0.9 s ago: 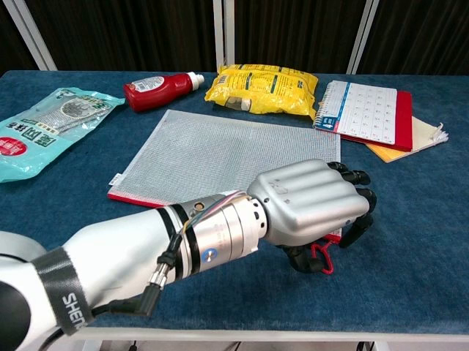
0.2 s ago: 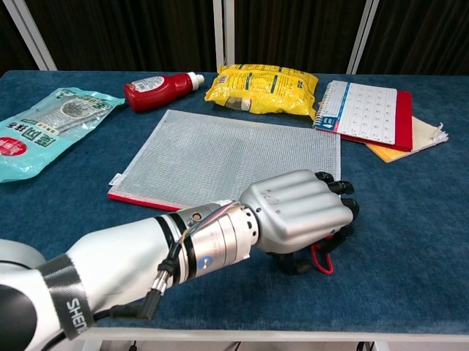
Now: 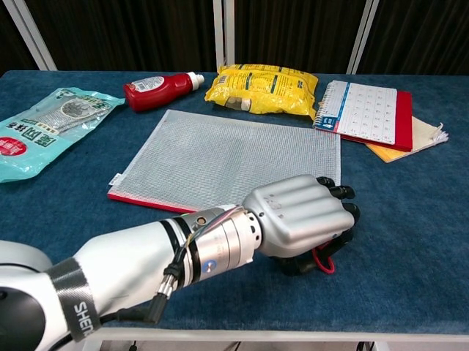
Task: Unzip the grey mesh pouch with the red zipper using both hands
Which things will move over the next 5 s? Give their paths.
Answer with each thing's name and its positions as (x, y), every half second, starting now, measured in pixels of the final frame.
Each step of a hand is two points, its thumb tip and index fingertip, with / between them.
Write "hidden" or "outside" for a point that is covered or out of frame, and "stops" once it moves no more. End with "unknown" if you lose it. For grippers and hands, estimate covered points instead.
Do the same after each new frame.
grey mesh pouch with red zipper: (240, 170) (240, 170) (228, 161) (217, 152) (211, 147) (208, 146) (205, 145) (207, 135) (208, 123) (203, 111) (204, 104)
left robot hand: (314, 263)/(321, 256) (314, 261)/(320, 254) (289, 168)/(293, 160) (257, 97)/(259, 90) (232, 56)/(233, 48) (216, 53)/(217, 45) (203, 53)/(205, 44) (183, 62)/(184, 54) (168, 83)/(168, 75) (175, 96)/(174, 88) (181, 100)/(180, 92)
right robot hand: outside outside outside outside (307, 109)/(283, 90) (274, 114)/(261, 96) (256, 119)/(249, 93) (241, 106)/(238, 82) (232, 88)/(230, 68) (232, 72)/(232, 53) (233, 56)/(235, 37)

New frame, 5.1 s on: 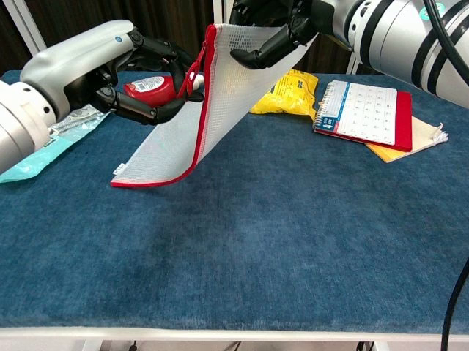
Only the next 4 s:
grey mesh pouch with red zipper: (204, 103) (210, 89) (235, 69) (251, 61) (260, 53) (260, 50) (257, 106) (250, 179) (269, 195)
left robot hand: (182, 100)/(181, 93) (180, 111)/(179, 104) (145, 144)/(146, 137) (108, 146)/(109, 139) (85, 148)/(86, 141) (73, 147)/(73, 140) (61, 143)/(65, 80) outside outside
right robot hand: (233, 53)/(236, 34) (234, 31)/(239, 12) (256, 0)/(261, 0) outside outside outside (307, 58)/(305, 35) (354, 198)/(314, 145) (420, 247)/(350, 159)

